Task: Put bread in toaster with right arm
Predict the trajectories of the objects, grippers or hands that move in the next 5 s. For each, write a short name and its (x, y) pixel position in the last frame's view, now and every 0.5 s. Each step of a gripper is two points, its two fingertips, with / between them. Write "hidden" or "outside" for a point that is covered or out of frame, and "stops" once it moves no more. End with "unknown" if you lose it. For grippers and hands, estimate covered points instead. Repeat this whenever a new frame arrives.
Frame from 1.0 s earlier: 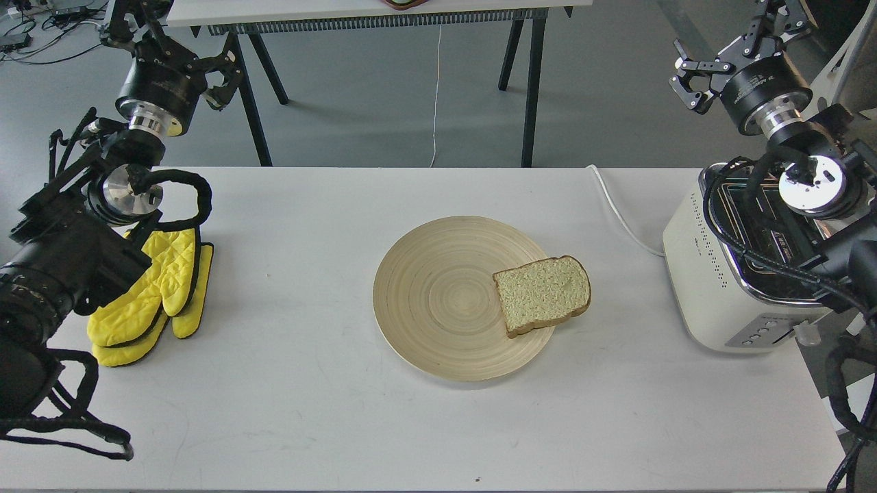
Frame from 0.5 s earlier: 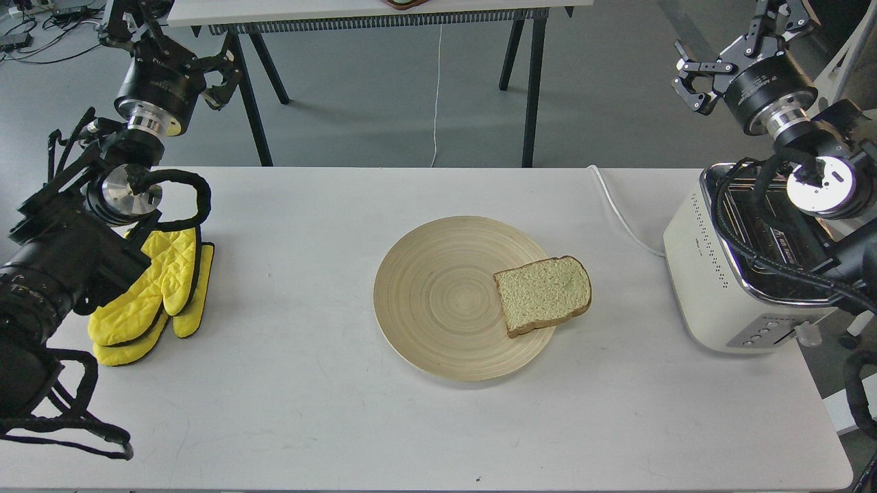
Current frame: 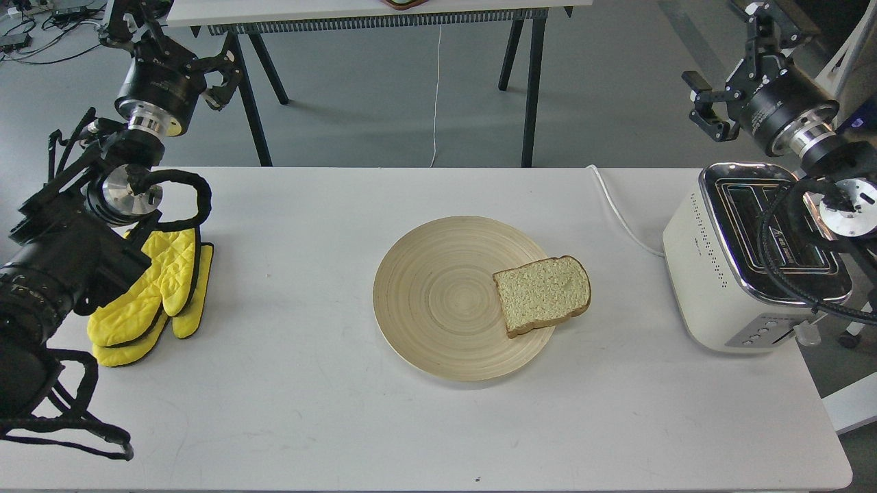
slice of bread: (543, 294) (543, 294) (543, 294) (543, 294) (543, 294) (553, 279) (563, 264) (696, 198) (784, 199) (802, 200) (784, 214)
robot's right gripper: (727, 7)/(686, 73) (651, 67)/(642, 121) (597, 148)/(619, 174) (593, 231)/(619, 251) (573, 268)/(592, 289) (568, 288)/(571, 291) (585, 251)/(586, 252) (717, 140)/(718, 141) (809, 183)/(811, 183) (827, 179)/(829, 179) (790, 199)/(819, 201)

